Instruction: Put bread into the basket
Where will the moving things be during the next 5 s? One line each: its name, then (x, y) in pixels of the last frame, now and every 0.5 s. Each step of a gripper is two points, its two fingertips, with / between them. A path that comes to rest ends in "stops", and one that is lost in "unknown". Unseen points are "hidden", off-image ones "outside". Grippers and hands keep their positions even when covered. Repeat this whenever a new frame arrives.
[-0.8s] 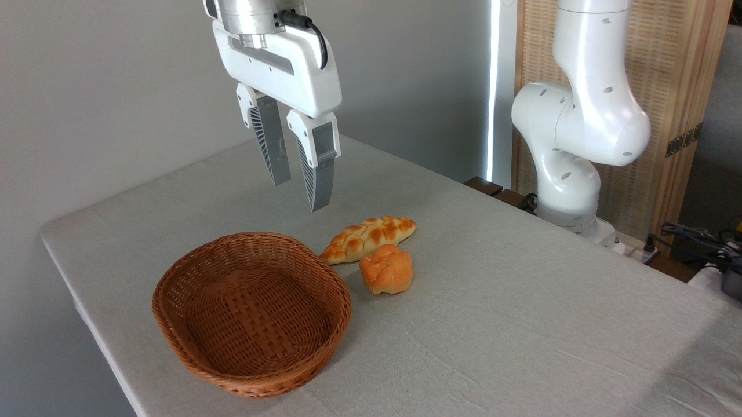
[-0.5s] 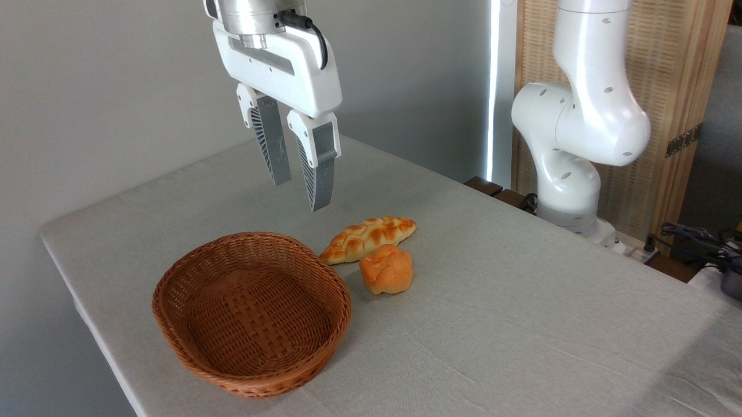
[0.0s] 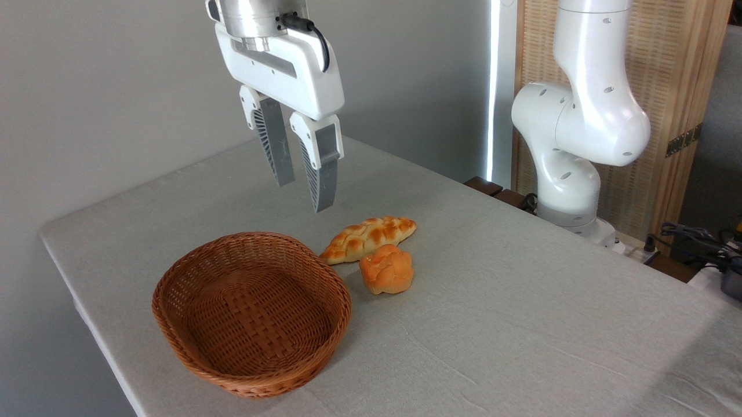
round orange bread roll: (386, 269) (386, 269) (386, 269) (388, 269) (390, 266) (338, 275) (299, 295) (290, 317) (284, 327) (279, 330) (276, 332)
white robot gripper with gray fingers: (286, 184)/(323, 210) (340, 221)/(376, 245) (374, 247)/(406, 272) (384, 257)/(410, 280) (387, 255)/(405, 271) (340, 260)/(351, 275) (305, 279)/(311, 296) (298, 301)/(303, 320) (292, 277)/(304, 299) (287, 222)/(313, 246) (283, 183)/(320, 208)

